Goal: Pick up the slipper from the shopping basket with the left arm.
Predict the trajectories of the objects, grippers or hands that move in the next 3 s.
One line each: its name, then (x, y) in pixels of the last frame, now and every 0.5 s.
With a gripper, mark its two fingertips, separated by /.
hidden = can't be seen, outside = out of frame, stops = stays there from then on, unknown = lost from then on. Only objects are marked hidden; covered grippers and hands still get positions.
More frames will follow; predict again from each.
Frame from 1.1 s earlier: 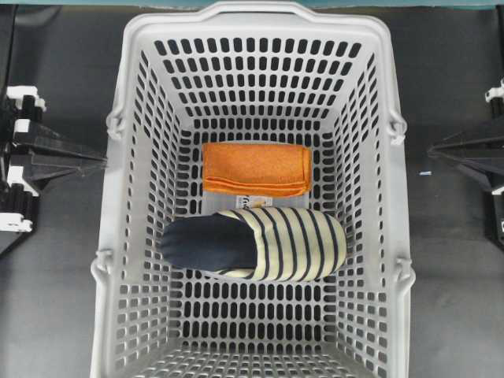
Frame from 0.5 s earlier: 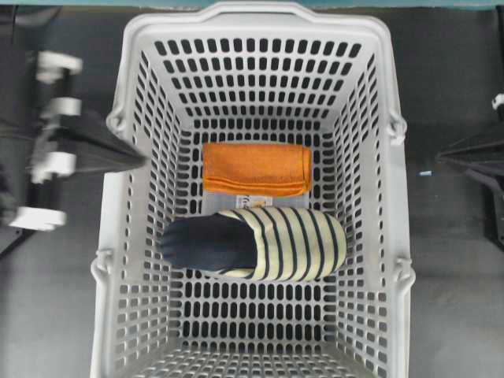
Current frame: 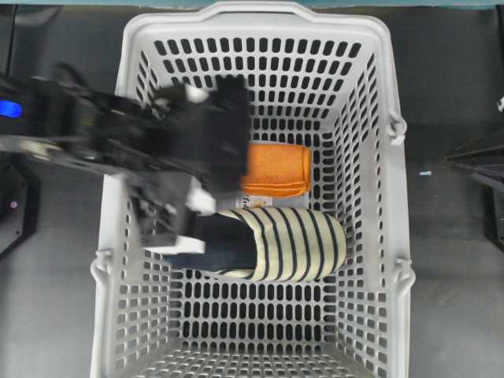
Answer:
striped slipper with navy insole: (254, 244) (254, 244) (252, 245) (250, 246) (248, 247) (248, 244) (269, 234)
left gripper: (206, 134)/(194, 220) (245, 168)/(240, 262) (258, 185)/(257, 279) (254, 191)/(252, 279) (250, 197)/(248, 279) (250, 193)/(248, 275) (257, 179)/(255, 263)

